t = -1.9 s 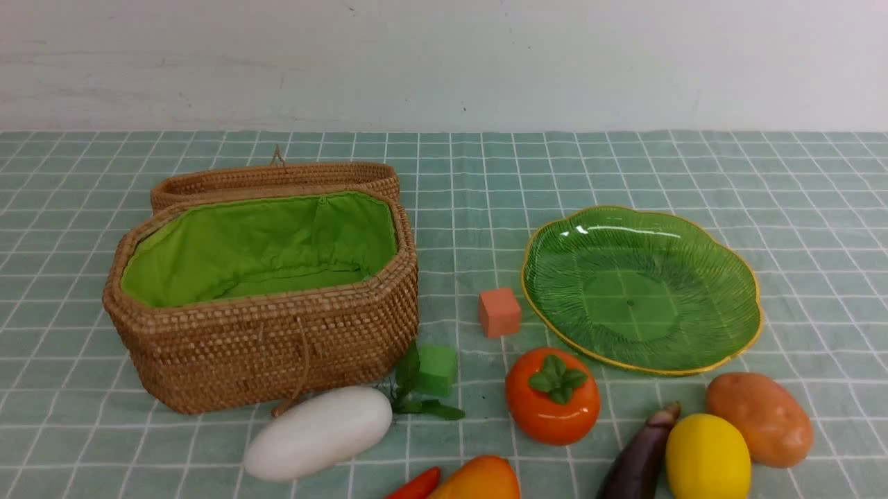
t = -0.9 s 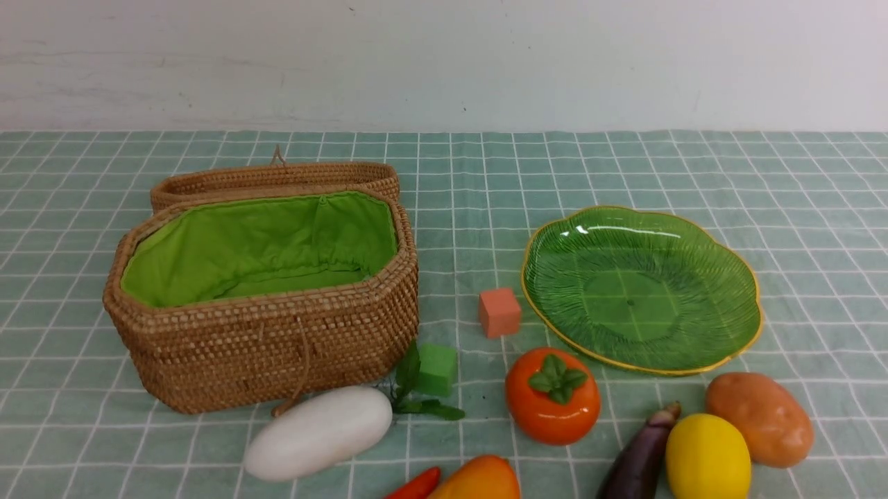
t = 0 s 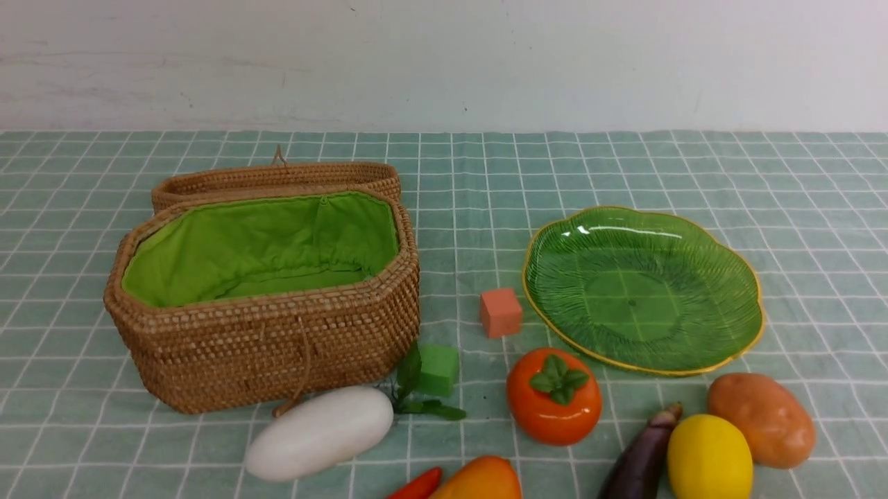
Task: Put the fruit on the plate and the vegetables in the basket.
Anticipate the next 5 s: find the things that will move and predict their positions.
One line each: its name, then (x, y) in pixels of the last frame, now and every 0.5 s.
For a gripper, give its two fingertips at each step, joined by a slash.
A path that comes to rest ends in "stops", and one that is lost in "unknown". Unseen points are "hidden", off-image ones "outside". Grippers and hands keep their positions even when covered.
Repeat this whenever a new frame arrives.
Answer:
robot's right gripper: outside outside outside outside outside outside (794, 389)/(885, 399) (746, 394)/(821, 399) (735, 404)/(793, 411) (763, 388)/(793, 390) (774, 369)/(810, 371)

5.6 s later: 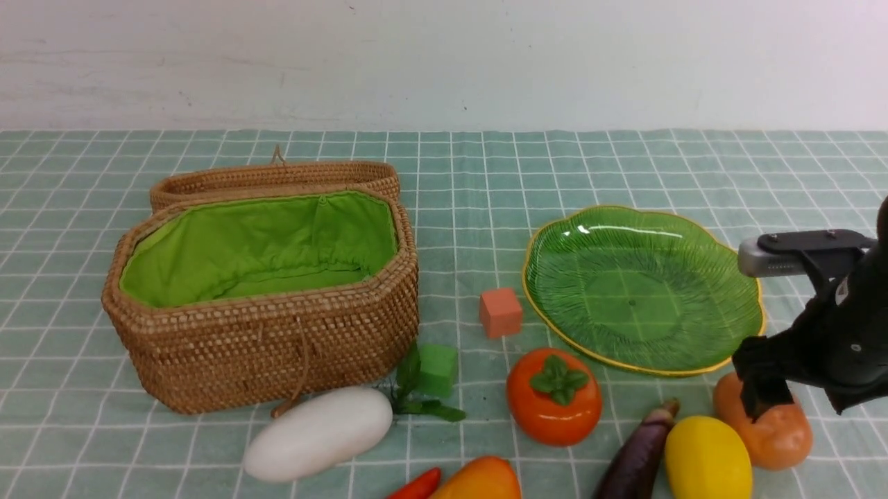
brown potato: (763, 420) (767, 421) (826, 339) (731, 205) (503, 170) (447, 151) (377, 123) (354, 167) (351, 152) (299, 194) (300, 192)
robot's right gripper: (748, 407)/(829, 399) (723, 434)/(797, 428) (773, 366)/(852, 355) (672, 198)/(744, 183) (463, 198)/(525, 177) (412, 178)/(475, 157) (343, 140)/(405, 128) (320, 187)/(379, 179) (321, 177)/(380, 159) (272, 228)/(327, 191) (275, 212)/(333, 185)

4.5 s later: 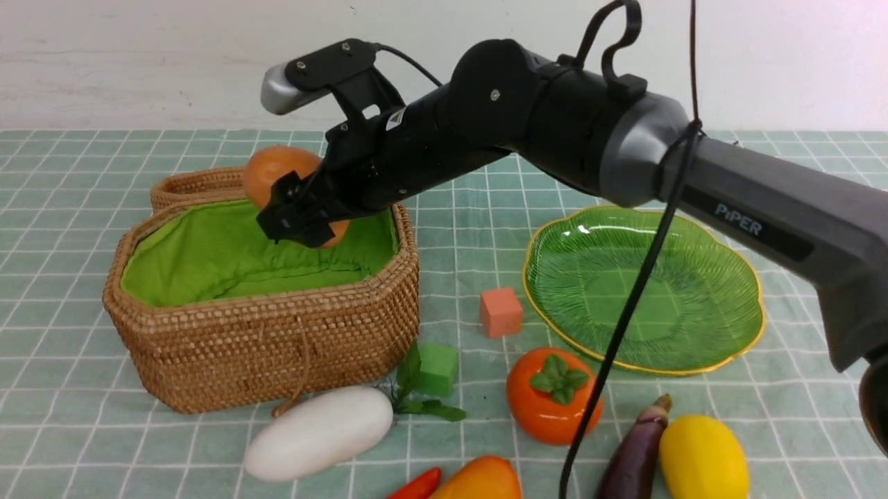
brown potato: (296, 197) (300, 192) (304, 191) (307, 192) (314, 193) (330, 277) (314, 286) stops
yellow lemon: (703, 460) (703, 460) (703, 460) (703, 460) (703, 460) (703, 460) (703, 460) (703, 460) (703, 460) (710, 464) (740, 479)
robot's right gripper: (272, 226)/(327, 189) (276, 212)/(332, 185) (278, 214)/(334, 187) (274, 192)/(338, 172) (283, 211)/(347, 185) (294, 213)/(354, 172) (289, 229)/(345, 208) (469, 208)/(489, 195) (678, 306)/(706, 298) (678, 454)/(762, 441) (689, 478)/(759, 465)

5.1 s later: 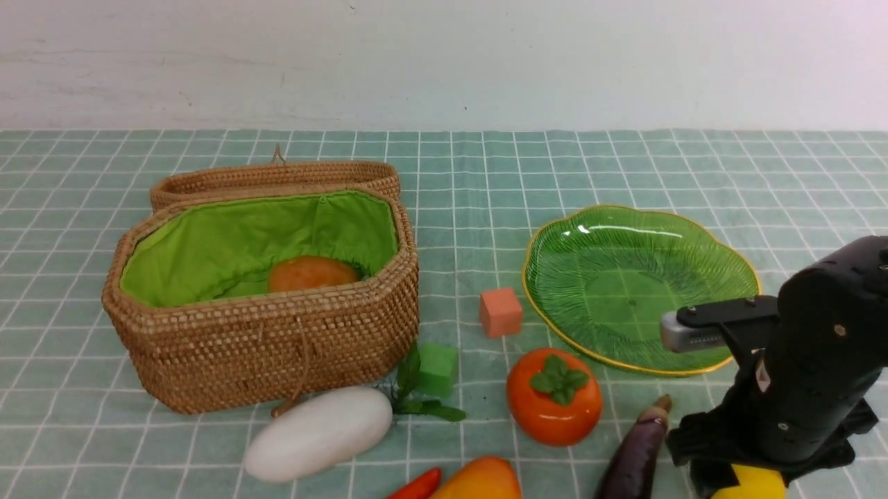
yellow lemon: (745, 482) (717, 372) (661, 283) (656, 291) (662, 285) (657, 292) (661, 291) stops
purple eggplant: (633, 463) (633, 463) (633, 463) (633, 463) (632, 462) (629, 435) (634, 267) (509, 146) (254, 190) (254, 316) (254, 316)
robot's right gripper: (698, 484)/(769, 470) (673, 226)/(744, 216) (631, 271)/(692, 286) (641, 305)/(714, 319) (603, 450)/(681, 463) outside (697, 394)/(751, 397) (446, 135)/(484, 119) (240, 224)/(280, 206) (306, 197)/(361, 176) (532, 325)/(587, 317)

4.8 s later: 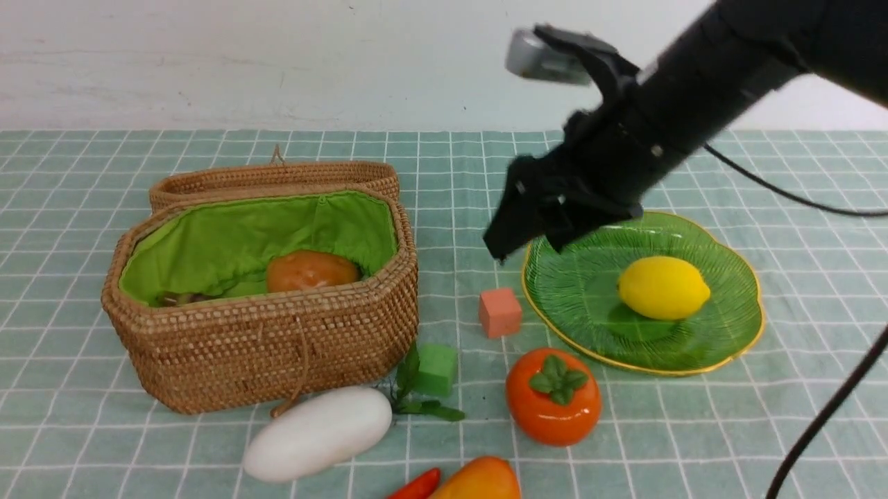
orange persimmon: (554, 396) (554, 396) (549, 398) (540, 384) (579, 290) (593, 263) (586, 288) stops
robot's right gripper: (494, 248)/(546, 240) (552, 378)/(611, 382) (540, 401)/(597, 415) (531, 392)/(573, 401) (610, 238)/(645, 262) (571, 258)/(613, 288) (585, 217)/(630, 235) (853, 200)/(859, 201) outside outside outside

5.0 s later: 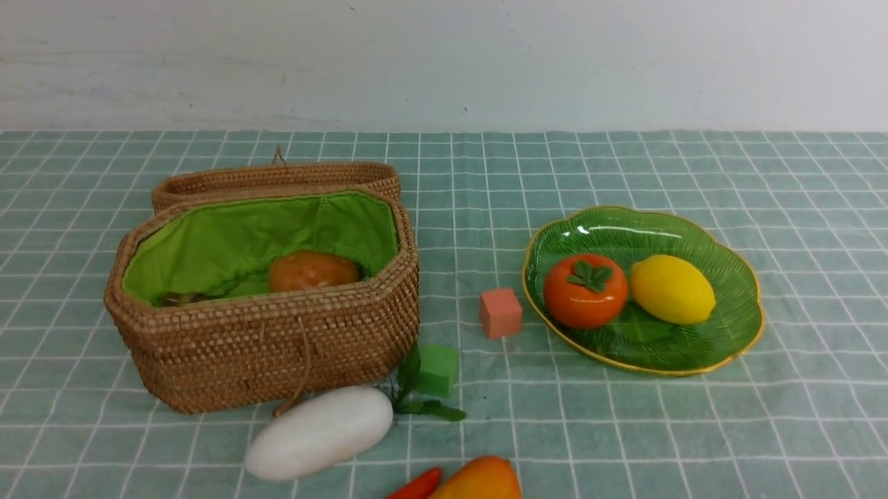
white radish with green leaves: (329, 430) (329, 430) (329, 430) (329, 430) (329, 430) (329, 430) (329, 430) (347, 435) (333, 416) (240, 133) (247, 218)
robot's left gripper: outside outside outside outside outside (161, 392)/(197, 404) (290, 396)/(344, 447) (329, 408)/(371, 451) (321, 405)/(360, 448) (215, 120)/(264, 178) (222, 201)/(272, 247)

